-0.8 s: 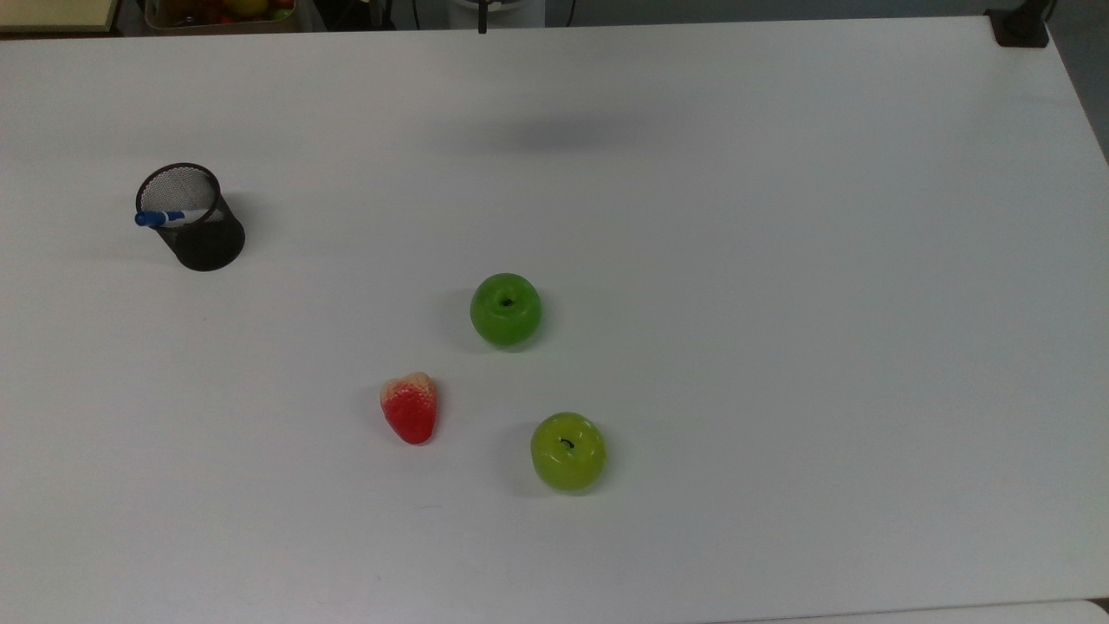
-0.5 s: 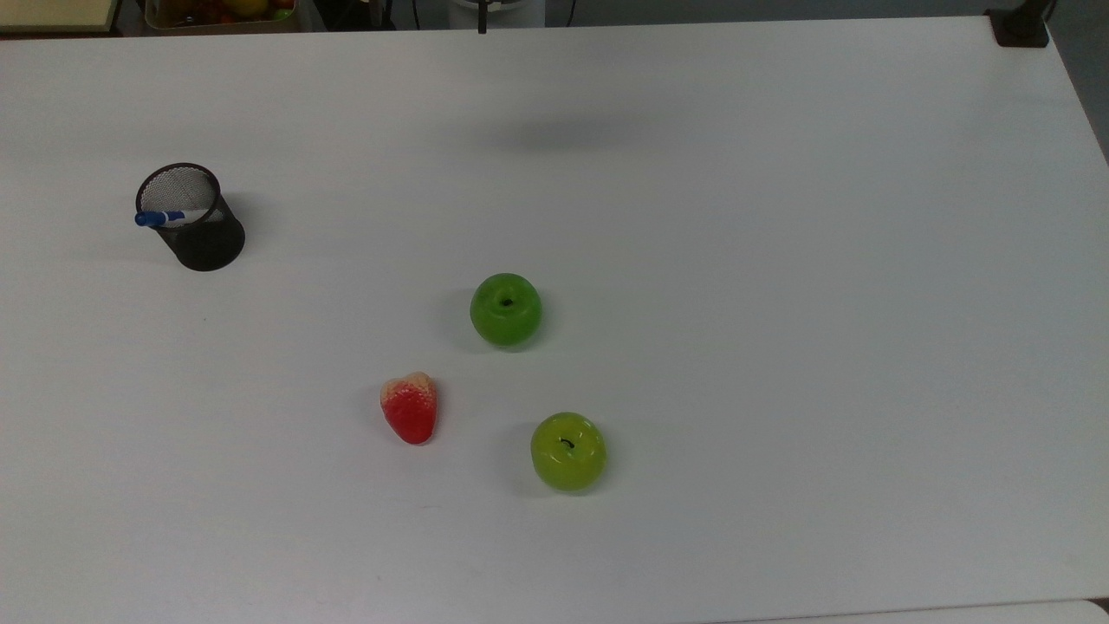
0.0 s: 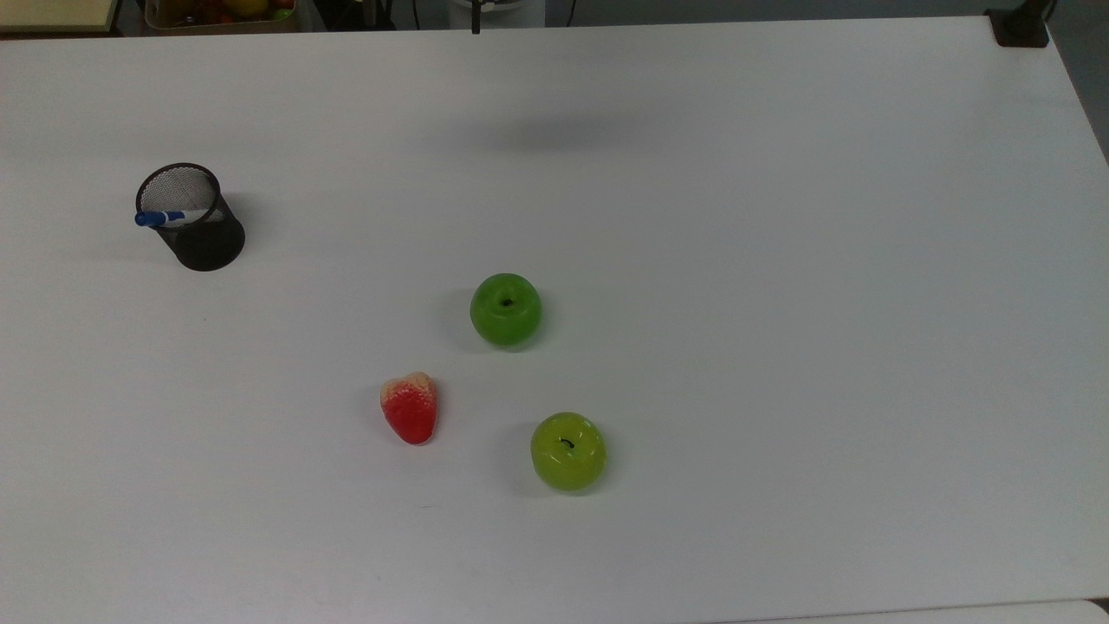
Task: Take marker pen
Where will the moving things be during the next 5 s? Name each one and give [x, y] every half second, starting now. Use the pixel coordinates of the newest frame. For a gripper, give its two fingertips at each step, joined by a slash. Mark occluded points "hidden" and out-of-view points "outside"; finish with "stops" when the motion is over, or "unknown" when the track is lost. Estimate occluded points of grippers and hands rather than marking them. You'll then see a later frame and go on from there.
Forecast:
blue and white marker pen: [178, 217] [178, 217] [178, 217] [178, 217] [178, 217] [178, 217] [178, 217] [175, 215] [173, 215] [169, 211] [132, 173]
gripper: [378, 17]/[476, 25] [302, 12]/[398, 27] [194, 34]/[285, 55] [129, 76]/[216, 103] [89, 135]/[171, 165] [93, 191]/[169, 219] [117, 222]/[166, 240] [130, 229]/[157, 238] [138, 232]/[151, 237] [134, 231]/[148, 236] [90, 195]/[105, 201]

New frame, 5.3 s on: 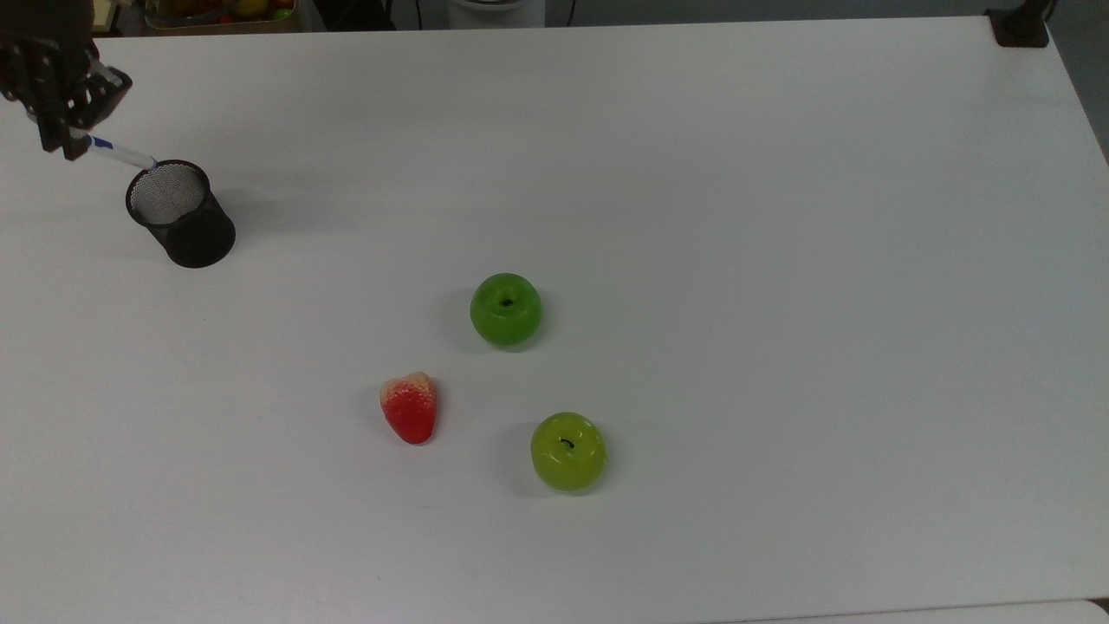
blue and white marker pen: [107, 147] [126, 134] [297, 140] [468, 118] [537, 141] [551, 169] [553, 187] [550, 198] stops
gripper: [57, 154]/[73, 160] [64, 137]/[80, 143] [274, 157]/[291, 160] [461, 140]/[477, 141] [540, 167]/[555, 166] [552, 191]/[565, 190] [554, 204]/[568, 203] [539, 205]/[582, 201] [523, 203]/[598, 197] [500, 180]/[584, 176] [409, 43]/[505, 48]

